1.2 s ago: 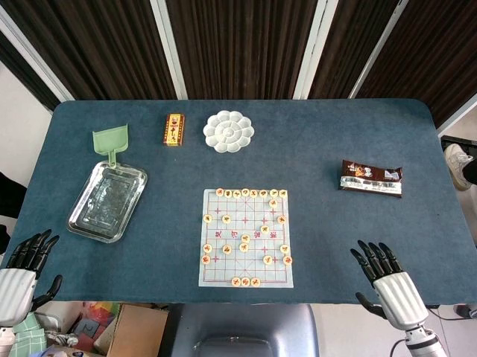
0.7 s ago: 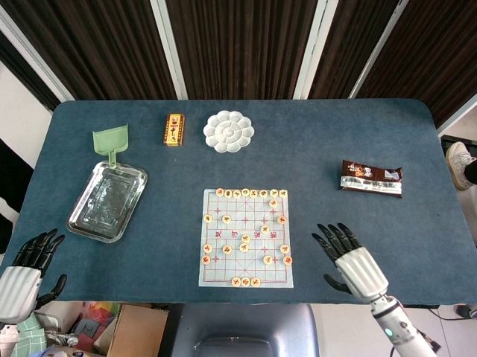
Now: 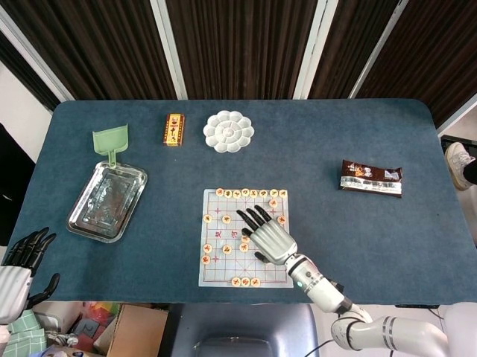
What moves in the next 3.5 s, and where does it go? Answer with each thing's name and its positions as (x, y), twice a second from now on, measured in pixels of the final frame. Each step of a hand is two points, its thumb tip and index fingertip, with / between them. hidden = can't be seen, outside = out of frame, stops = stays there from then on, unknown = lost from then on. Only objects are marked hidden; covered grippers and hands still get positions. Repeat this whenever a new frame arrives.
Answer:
round wooden Chinese chess piece: (244, 248) (244, 248) (244, 248) (244, 249) (244, 248) (246, 238) stops
right robot hand: (256, 254)/(243, 231) (248, 250)/(238, 237) (247, 251)/(238, 239) (247, 251)/(238, 239) (246, 251)/(238, 238) (249, 242)/(241, 227) (250, 243)/(239, 226) (293, 251)/(283, 221)

